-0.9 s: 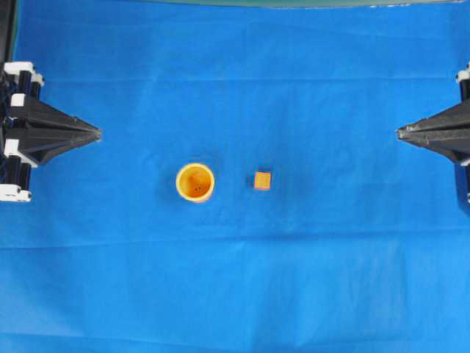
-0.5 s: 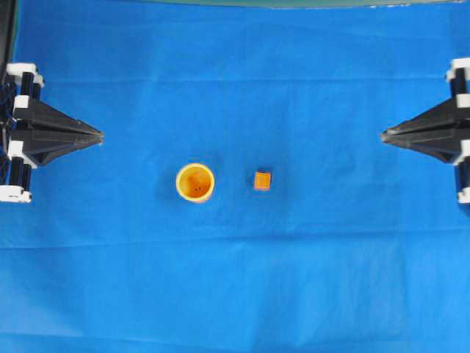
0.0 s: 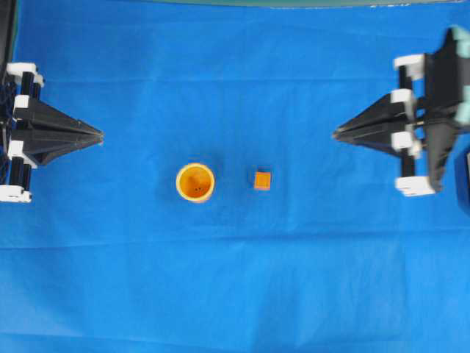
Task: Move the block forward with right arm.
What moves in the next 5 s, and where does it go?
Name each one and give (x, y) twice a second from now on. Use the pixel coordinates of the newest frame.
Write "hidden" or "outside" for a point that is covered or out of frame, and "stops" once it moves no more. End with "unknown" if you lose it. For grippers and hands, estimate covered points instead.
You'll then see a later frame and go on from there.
small orange block: (262, 180) (262, 180) (262, 180) (262, 180) (262, 181) (263, 182) (270, 181) (277, 179) (286, 184) (303, 219) (320, 255)
robot's right gripper: (347, 134) (301, 146) (278, 160) (275, 169) (261, 178) (264, 182) (270, 184) (270, 184) (300, 173) (321, 184) (335, 248)

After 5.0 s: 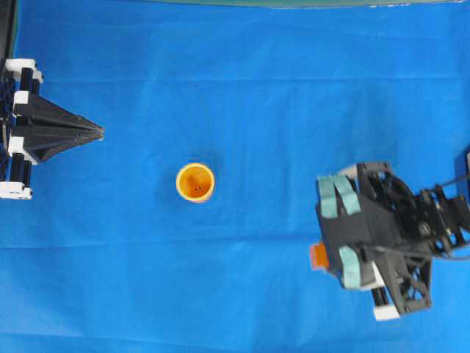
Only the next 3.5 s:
robot's right gripper: (335, 250) (338, 307) outside outside stops

